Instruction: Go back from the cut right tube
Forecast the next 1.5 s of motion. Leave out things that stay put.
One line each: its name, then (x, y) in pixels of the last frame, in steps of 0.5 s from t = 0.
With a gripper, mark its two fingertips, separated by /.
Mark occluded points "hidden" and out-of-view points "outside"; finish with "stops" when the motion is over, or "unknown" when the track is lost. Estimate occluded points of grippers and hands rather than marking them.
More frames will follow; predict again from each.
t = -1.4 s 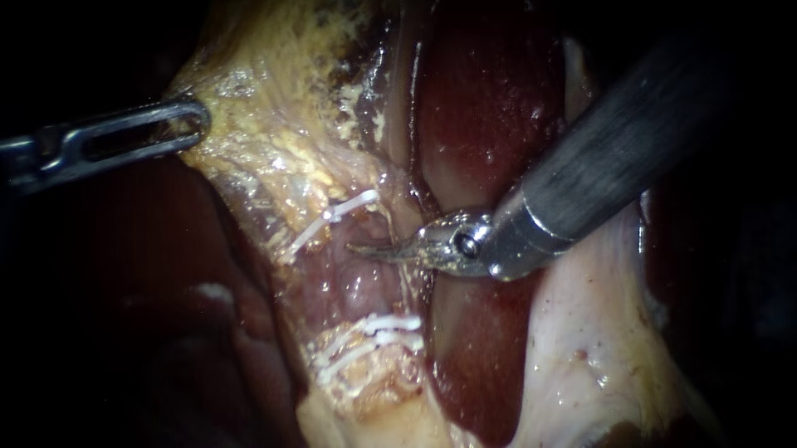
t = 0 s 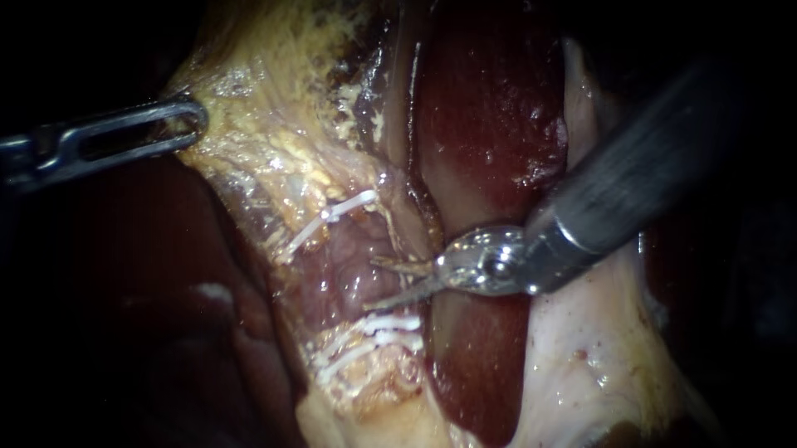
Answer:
yellowish gallbladder: (294, 109) (294, 109) (310, 111) (345, 114)
left gripper: (205, 115)/(203, 124) (205, 115)/(203, 124) (232, 129)/(229, 139) (301, 137)/(297, 147)
right gripper: (371, 259)/(365, 309) (437, 229)/(442, 290) (469, 211)/(474, 276) (472, 211)/(478, 277)

